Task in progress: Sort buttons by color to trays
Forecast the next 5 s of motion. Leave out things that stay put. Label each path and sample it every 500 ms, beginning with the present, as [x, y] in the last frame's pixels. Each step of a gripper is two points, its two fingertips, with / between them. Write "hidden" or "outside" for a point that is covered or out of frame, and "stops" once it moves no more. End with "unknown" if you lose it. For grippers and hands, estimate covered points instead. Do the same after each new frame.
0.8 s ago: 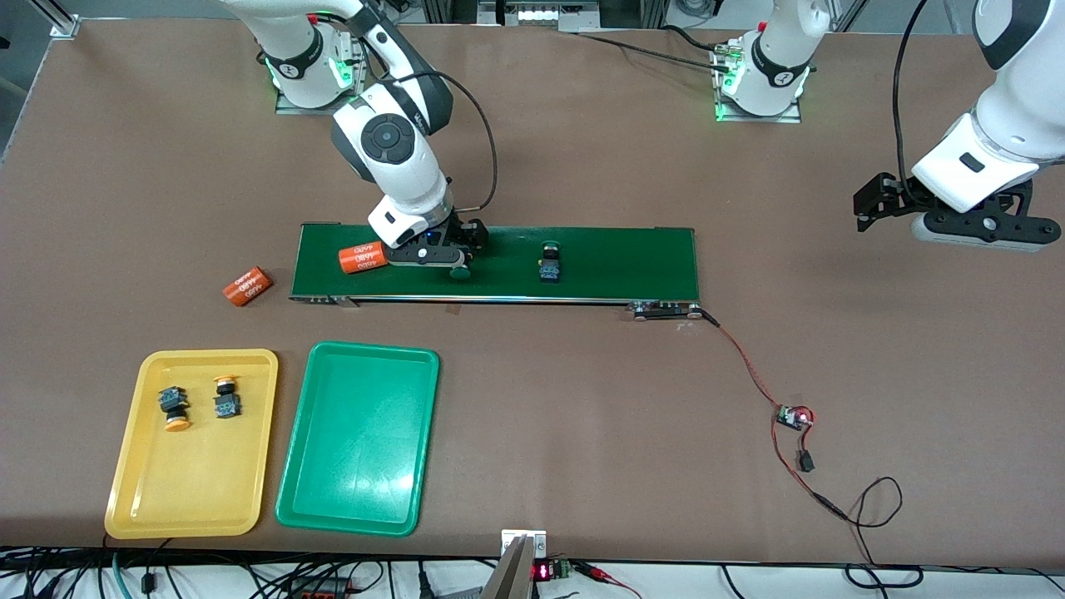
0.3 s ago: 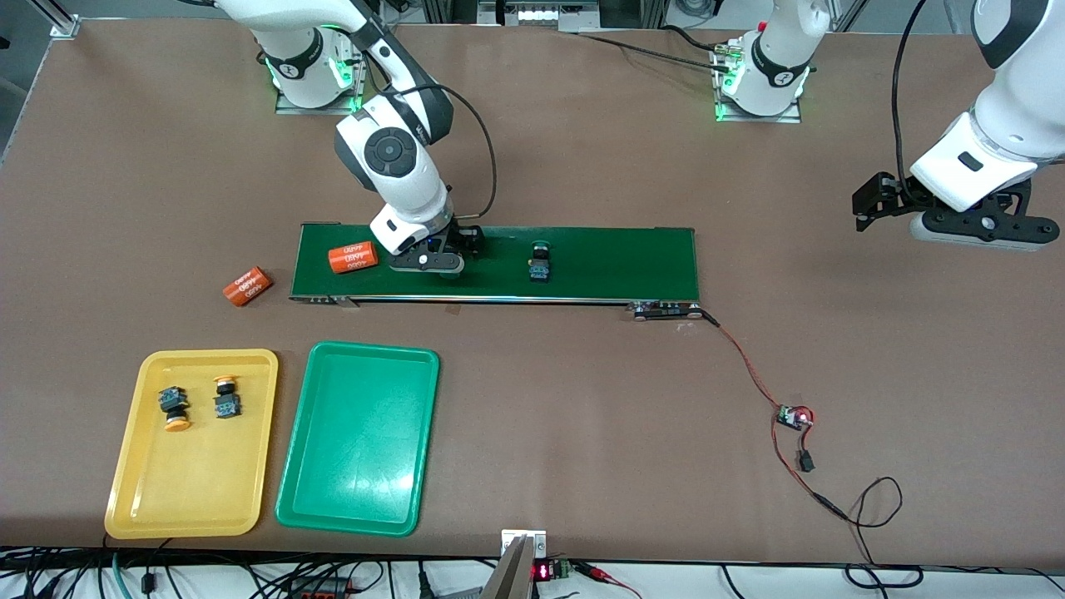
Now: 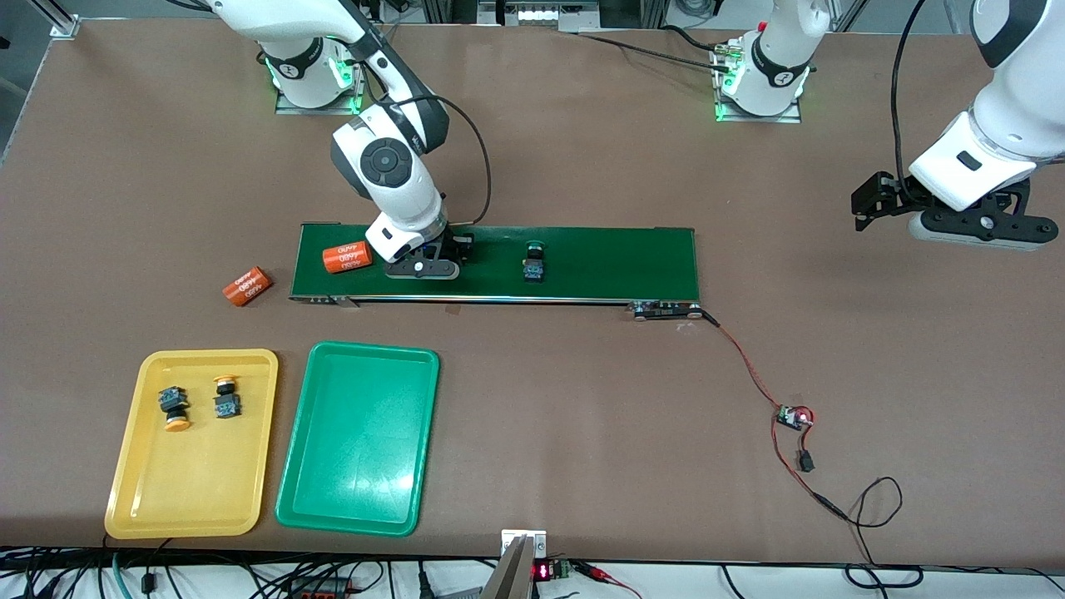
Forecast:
black button with green cap: [443, 260] [414, 266] [370, 310] [336, 378] [344, 389] stops
black button with green cap: [532, 261] [523, 261] [513, 261] [504, 261] [494, 261] [482, 261] [473, 261] [464, 260] [455, 260] [445, 260] [434, 260]
orange cylinder: [346, 256] [337, 258] hidden hidden hidden hidden hidden hidden [280, 310] [285, 316] [286, 316]
orange cylinder: [246, 286] [246, 286] [246, 286] hidden hidden hidden hidden hidden [233, 275] [229, 270] [226, 268]
robot's right gripper: [431, 261]/[461, 261] [420, 274]/[440, 275] [347, 326]/[370, 326] [328, 391]/[349, 389] [318, 403]/[354, 399] [301, 379]/[350, 375] [345, 301]/[394, 301] [378, 261]/[425, 265] [382, 257]/[429, 261] [387, 260]/[432, 264] [390, 262]/[434, 266]

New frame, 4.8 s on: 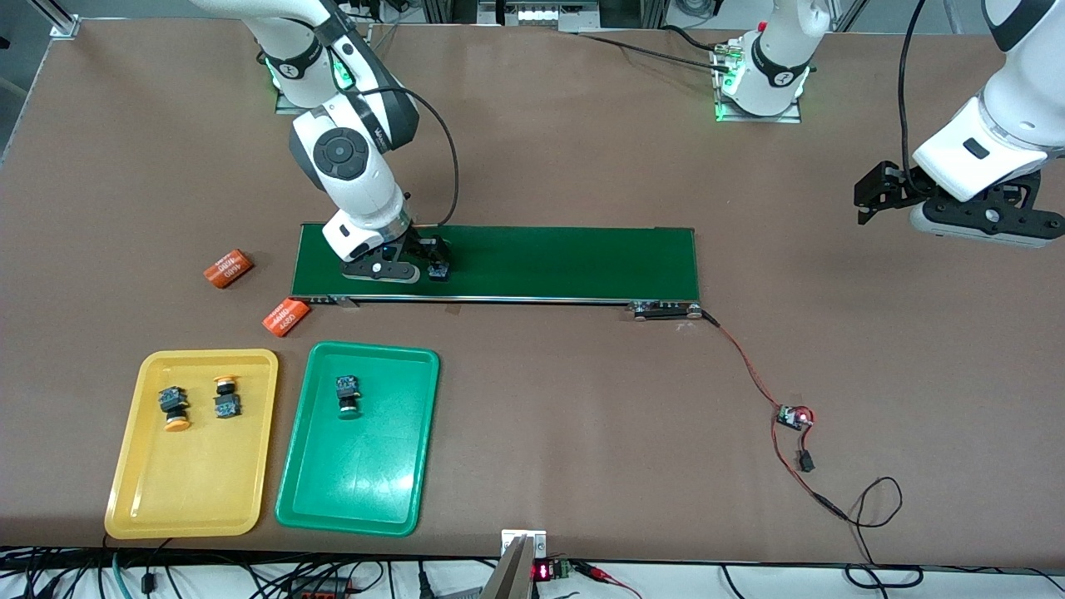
black button with green cap: [438, 260] [427, 260] [417, 261] [402, 272] [366, 342] [376, 384] [381, 395] stops
robot's right gripper: [389, 262]/[434, 266] [392, 265]/[436, 268] [401, 269]/[436, 271] [400, 280]/[419, 281] [351, 352]/[372, 351] [374, 403]/[393, 401] [359, 412]/[394, 408] [290, 389]/[342, 387] [148, 300]/[211, 301] [61, 214]/[127, 218] [69, 203]/[133, 204]

